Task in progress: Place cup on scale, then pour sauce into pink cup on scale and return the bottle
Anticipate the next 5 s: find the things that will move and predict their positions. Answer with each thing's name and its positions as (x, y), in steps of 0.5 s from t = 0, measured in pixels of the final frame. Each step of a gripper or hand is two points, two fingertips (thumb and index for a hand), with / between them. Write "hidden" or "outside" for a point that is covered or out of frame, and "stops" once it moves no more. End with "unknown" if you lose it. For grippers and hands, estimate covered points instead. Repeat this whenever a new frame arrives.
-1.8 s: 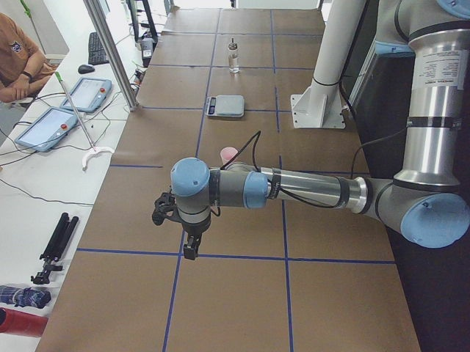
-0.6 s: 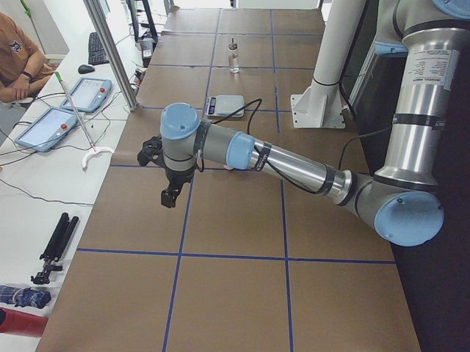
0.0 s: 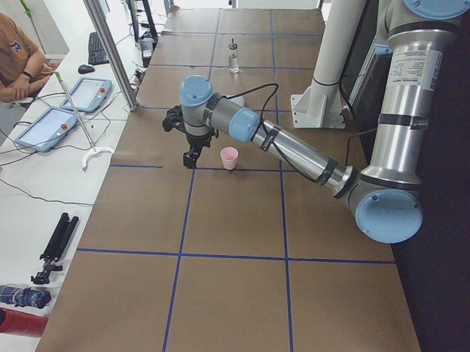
robot's left gripper: (193, 167)/(206, 148) (211, 149)/(217, 131) (215, 155)/(217, 138) (219, 163)/(220, 146) (225, 164)/(225, 148) (228, 167)/(228, 152) (229, 170)/(230, 155) (229, 172)/(230, 156) (230, 172)/(230, 157) stops

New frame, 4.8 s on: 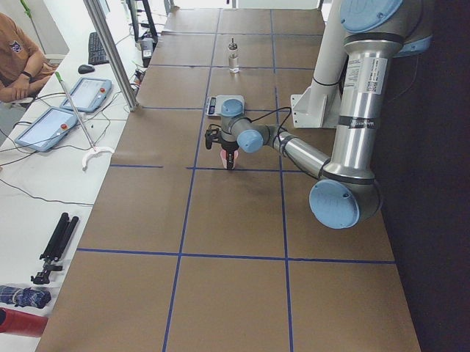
pink cup: (229, 158) (232, 151) (234, 144) (236, 137) (234, 122) (231, 106) (229, 90) (228, 89) (227, 92) stops
robot's left gripper: (230, 169)/(230, 160) (232, 167)/(232, 159) (233, 163)/(233, 162) (238, 145)/(238, 144) (234, 112)/(234, 112) (227, 89)/(226, 89) (232, 89)/(231, 89) (232, 93)/(232, 93) (231, 96)/(231, 96) stops

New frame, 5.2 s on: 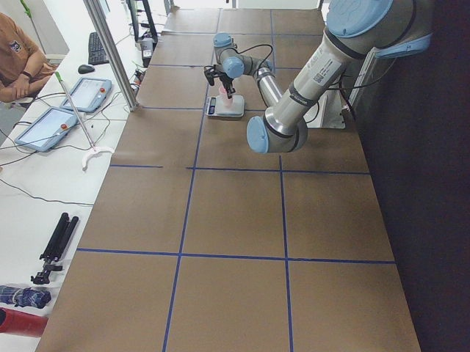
robot's left gripper: (230, 99)/(230, 98) (231, 103)/(227, 97) (232, 103)/(226, 92) (235, 96)/(231, 84) (224, 88)/(224, 74) (204, 103)/(210, 89) (195, 111)/(204, 97) (182, 133)/(196, 120) (172, 148)/(187, 134) (171, 161)/(186, 146) (174, 169)/(188, 154)
robot's right gripper: (231, 7)/(232, 2) (231, 6)/(231, 2) (231, 6)/(231, 2) (230, 6)/(231, 1) (230, 5)/(231, 0) (230, 5)/(232, 1) (237, 4)/outside (242, 9)/(244, 5) (246, 21)/(248, 17) (252, 32)/(253, 26) (252, 39)/(253, 32)

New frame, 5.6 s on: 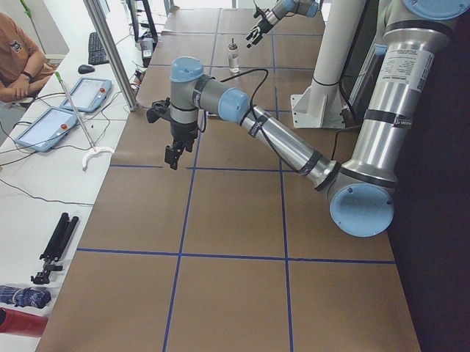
robot's right gripper: (250, 49)/(250, 42) (250, 53)/(249, 46) (248, 57)/(247, 49) (248, 60)/(247, 53) (246, 58)/(245, 50) (245, 61)/(244, 53) (245, 62)/(244, 53) (244, 61)/(243, 53) (242, 61)/(241, 52) (238, 63)/(238, 54) (236, 63)/(235, 54)

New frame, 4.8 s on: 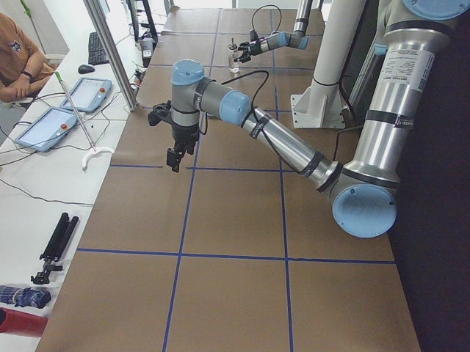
clear glass sauce bottle: (234, 58) (233, 57) (233, 57) (232, 57) (232, 57) (232, 56) (230, 50) (228, 44) (225, 40) stops
robot's right gripper: (237, 63)/(236, 54) (235, 63)/(235, 54) (234, 64)/(234, 56) (233, 65)/(233, 56) (232, 65)/(232, 56) (230, 64)/(230, 58) (228, 60)/(228, 53) (227, 53)/(225, 45) (223, 49)/(221, 39) (220, 46)/(219, 35) (220, 46)/(218, 35)

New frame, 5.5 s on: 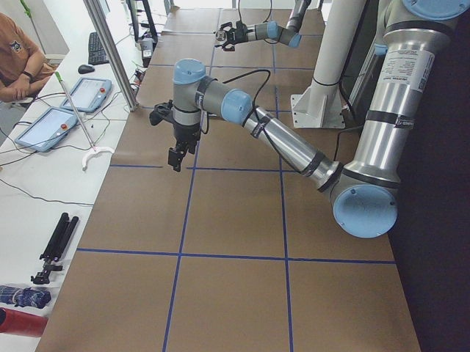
clear glass sauce bottle: (221, 37) (220, 45) (220, 52) (220, 58) (221, 62) (222, 64) (222, 65) (223, 66) stops
hand on the left: (13, 89)/(15, 96) (13, 89)/(15, 96) (13, 89)/(15, 96) (13, 89)/(15, 96) (13, 89)/(15, 96) (13, 89)/(15, 96) (15, 90)/(17, 97) (18, 91)/(19, 98) (20, 82)/(22, 88) (22, 60)/(27, 65) (23, 49)/(29, 53)
hand on the right: (10, 87)/(14, 98) (10, 87)/(14, 98) (10, 87)/(14, 98) (10, 87)/(14, 98) (10, 87)/(14, 98) (10, 87)/(14, 98) (8, 84)/(10, 94) (7, 81)/(7, 90) (6, 79)/(4, 87) outside outside
robot's left gripper: (177, 171)/(191, 155) (178, 171)/(192, 155) (178, 172)/(192, 156) (178, 172)/(192, 156) (178, 173)/(192, 157) (177, 174)/(192, 159) (178, 181)/(193, 165) (179, 185)/(195, 169) (179, 186)/(195, 170) (179, 187)/(195, 171) (180, 192)/(195, 176)
robot's right gripper: (218, 49)/(217, 37) (219, 52)/(218, 40) (217, 62)/(216, 50) (217, 67)/(216, 56) (218, 68)/(217, 57) (219, 69)/(218, 58) stops

